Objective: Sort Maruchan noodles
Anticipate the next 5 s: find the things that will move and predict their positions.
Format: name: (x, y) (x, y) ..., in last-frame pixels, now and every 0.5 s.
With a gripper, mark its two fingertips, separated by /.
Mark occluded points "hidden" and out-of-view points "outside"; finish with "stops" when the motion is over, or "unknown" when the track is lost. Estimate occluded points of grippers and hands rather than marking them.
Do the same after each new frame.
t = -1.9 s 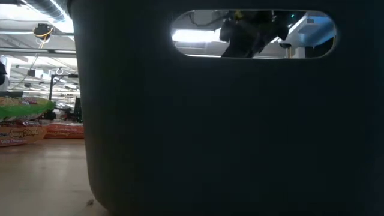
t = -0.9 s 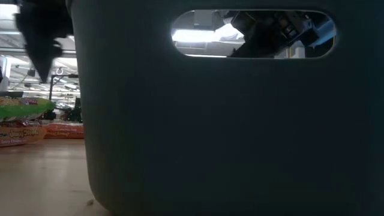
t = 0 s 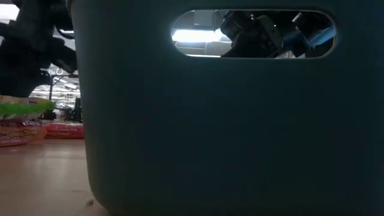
green and pink noodle packet: (18, 108) (18, 110) (23, 112) (40, 95) hidden hidden hidden (165, 60) (166, 60) (165, 57) (164, 56)
orange noodle packet: (16, 133) (18, 134) (21, 136) (28, 134) stops
left gripper: (9, 108)/(24, 103) (11, 112)/(25, 107) (20, 105)/(29, 102) (61, 84)/(67, 81) (109, 75)/(115, 72) (137, 70)/(143, 67) (146, 64)/(152, 61) (150, 60)/(156, 57) (150, 60)/(156, 57) (149, 58)/(155, 55) (149, 57)/(155, 54)
right gripper: (192, 84)/(204, 90) (195, 84)/(207, 90) (198, 84)/(210, 90) (189, 84)/(201, 90) (175, 75)/(187, 88) (161, 62)/(171, 82) (158, 62)/(166, 81) (160, 63)/(166, 74) (165, 64)/(169, 70) (166, 63)/(169, 67) (165, 61)/(168, 66)

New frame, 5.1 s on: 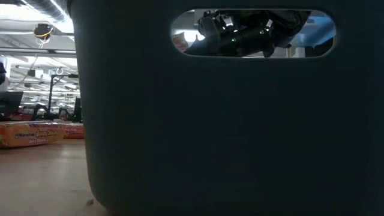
green and pink noodle packet: (164, 56) (164, 56) (167, 51) (175, 71) hidden hidden hidden hidden hidden hidden hidden
left gripper: (149, 57)/(155, 54) (149, 57)/(155, 54) (153, 51)/(159, 48) (166, 65)/(172, 62) (176, 97)/(182, 94) (183, 112)/(189, 109) (185, 118)/(191, 115) (184, 122)/(194, 119) (184, 118)/(203, 115) (190, 107)/(211, 104) (197, 87)/(215, 84)
right gripper: (165, 61)/(168, 66) (159, 57)/(168, 72) (186, 48)/(195, 65) (224, 64)/(233, 79) (247, 82)/(256, 94) (252, 84)/(261, 96) stops

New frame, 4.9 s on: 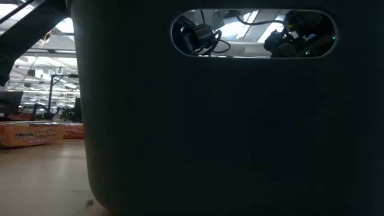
orange noodle packet: (31, 134) (31, 134) (31, 134) (31, 134) (31, 134) (31, 134) (31, 134) (32, 134) (55, 133) (55, 133) hidden
red spicy chicken noodle packet: hidden hidden hidden hidden hidden hidden hidden hidden (32, 129) (33, 130) (41, 133)
left gripper: (195, 93)/(216, 90) (206, 62)/(212, 58) outside outside outside outside outside outside outside outside outside
right gripper: (252, 84)/(261, 96) (252, 84)/(261, 96) (256, 73)/(265, 85) (264, 55)/(265, 69) (260, 58)/(262, 69) (253, 66)/(259, 75) (252, 66)/(258, 75) (250, 65)/(256, 74) (242, 44)/(241, 59) (245, 44)/(244, 60) (215, 33)/(218, 41)

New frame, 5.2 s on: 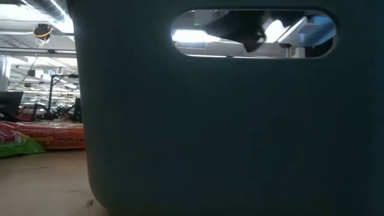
dark teal plastic bin: (234, 107) (234, 107) (234, 107) (235, 107) (237, 107) (237, 107) (237, 107) (237, 107) (237, 107) (256, 108) (264, 108)
right gripper: (203, 29)/(208, 33) (84, 15)/(102, 30) (0, 22)/(7, 0) (0, 56)/(0, 5) (0, 75)/(0, 24) (0, 77)/(0, 27) (0, 74)/(0, 23) (0, 71)/(0, 17) (0, 67)/(0, 12) (5, 68)/(0, 8) (15, 45)/(3, 3)

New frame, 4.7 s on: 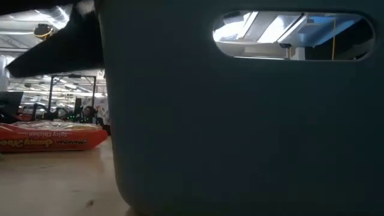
green and red noodle packet: hidden hidden (0, 133) (1, 128) (3, 127) (3, 122) (1, 115) stops
right gripper: (7, 69)/(0, 6) (20, 29)/(5, 1) (35, 33)/(6, 0) (43, 50)/(1, 0) (31, 87)/(0, 43) (17, 109)/(0, 64) (7, 104)/(0, 54) (3, 101)/(0, 69) (0, 99)/(0, 82) stops

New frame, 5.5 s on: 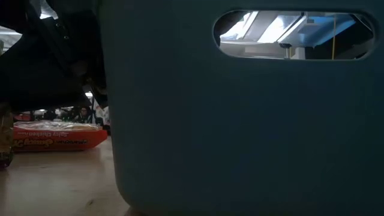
green and red noodle packet: (0, 113) (0, 112) (25, 63) hidden hidden hidden hidden hidden hidden hidden hidden
left gripper: outside (0, 75)/(6, 72) (21, 21)/(33, 17) (91, 43)/(100, 39) (149, 65)/(155, 62) (160, 89)/(166, 86) (168, 111)/(176, 108) (167, 108)/(181, 105) (161, 99)/(181, 96) (138, 85)/(155, 81) (116, 72)/(128, 66)
right gripper: (0, 96)/(0, 84) (0, 93)/(0, 66) (120, 39)/(111, 12) (193, 59)/(191, 42) (253, 76)/(257, 68) (259, 84)/(264, 75) (264, 90)/(270, 81) (264, 90)/(270, 81) (264, 92)/(271, 84) (267, 104)/(276, 96) (269, 115)/(281, 109)

